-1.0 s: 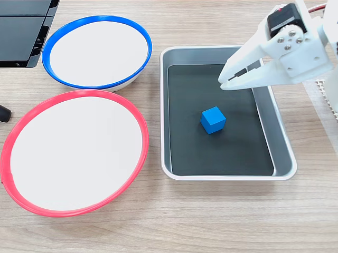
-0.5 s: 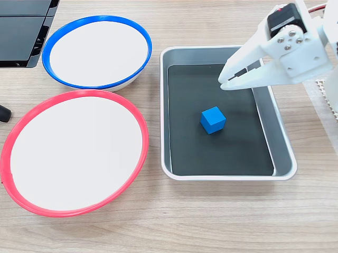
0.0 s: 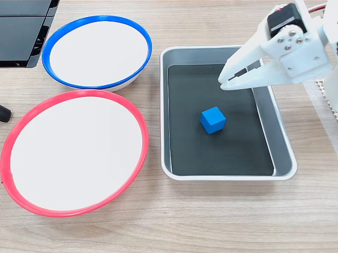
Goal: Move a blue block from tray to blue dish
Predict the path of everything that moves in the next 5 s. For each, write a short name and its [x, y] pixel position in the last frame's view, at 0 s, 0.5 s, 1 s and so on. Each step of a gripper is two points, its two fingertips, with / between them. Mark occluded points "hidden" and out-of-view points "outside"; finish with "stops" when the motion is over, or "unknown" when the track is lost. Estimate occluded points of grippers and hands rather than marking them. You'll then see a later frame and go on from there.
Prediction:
blue block: [213, 120] [213, 120] [213, 120] [213, 120] [213, 120] [159, 81] [104, 42] [82, 31] [108, 63] [114, 69] [114, 69]
white robot gripper: [220, 81]/[222, 87] [218, 80]/[220, 86] [211, 69]/[215, 69] [196, 119]/[233, 102] [201, 125]/[228, 111] [147, 82]/[173, 76] [93, 39]/[119, 40] [60, 13]/[87, 18] outside outside [214, 85]/[217, 92]

